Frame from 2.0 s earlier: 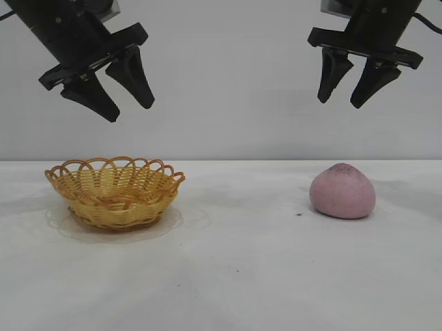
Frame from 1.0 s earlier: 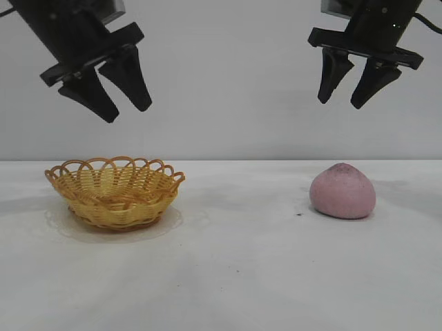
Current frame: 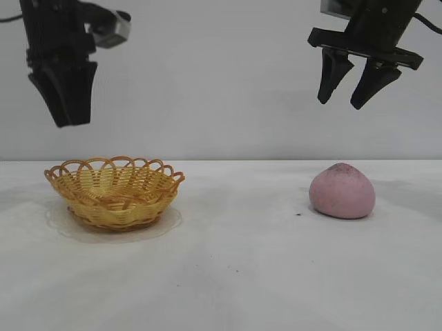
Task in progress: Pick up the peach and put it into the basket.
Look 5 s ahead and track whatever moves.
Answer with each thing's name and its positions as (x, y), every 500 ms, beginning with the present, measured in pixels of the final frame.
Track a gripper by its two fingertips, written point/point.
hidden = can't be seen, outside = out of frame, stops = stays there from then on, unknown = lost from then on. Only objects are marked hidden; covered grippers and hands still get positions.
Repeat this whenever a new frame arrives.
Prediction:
yellow wicker basket: (115, 193) (115, 193) (115, 193) (130, 179) (176, 144) (201, 126) (207, 152) (224, 161) (224, 183) (222, 189) (222, 189)
left gripper: (64, 126)/(82, 123) (79, 155)/(95, 155) (85, 172)/(98, 176) (96, 166)/(103, 167) (116, 136)/(125, 132) (132, 136)/(139, 127) (139, 168)/(146, 155) (156, 174)/(165, 160) (153, 187)/(166, 174) (109, 178)/(134, 160) (40, 147)/(52, 141)

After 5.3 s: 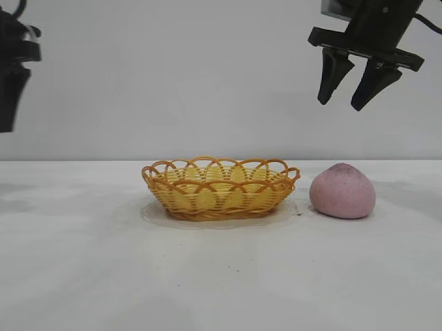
right gripper: (323, 104)/(357, 110) (323, 104)/(357, 110) (323, 104)/(357, 110) (323, 105)/(357, 110) (323, 105)/(357, 110) (329, 102)/(362, 107) (335, 80)/(360, 84) (332, 83)/(354, 87) (329, 116)/(352, 119) (337, 153)/(362, 155) (339, 173)/(365, 175)

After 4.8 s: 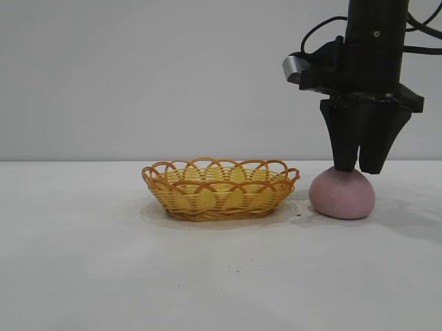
pink peach: (343, 192) (341, 190) (339, 178) (330, 142) (279, 113) (227, 145) (225, 168) (220, 182) stops
right gripper: (344, 170)/(370, 173) (334, 175)/(360, 177) (334, 169)/(355, 170) (334, 134)/(344, 133) (284, 106)/(294, 104) (233, 138)/(243, 135) (227, 153)/(242, 151) (234, 136)/(255, 135) (306, 104)/(332, 104) (411, 81)/(440, 81) (426, 41)/(441, 41)

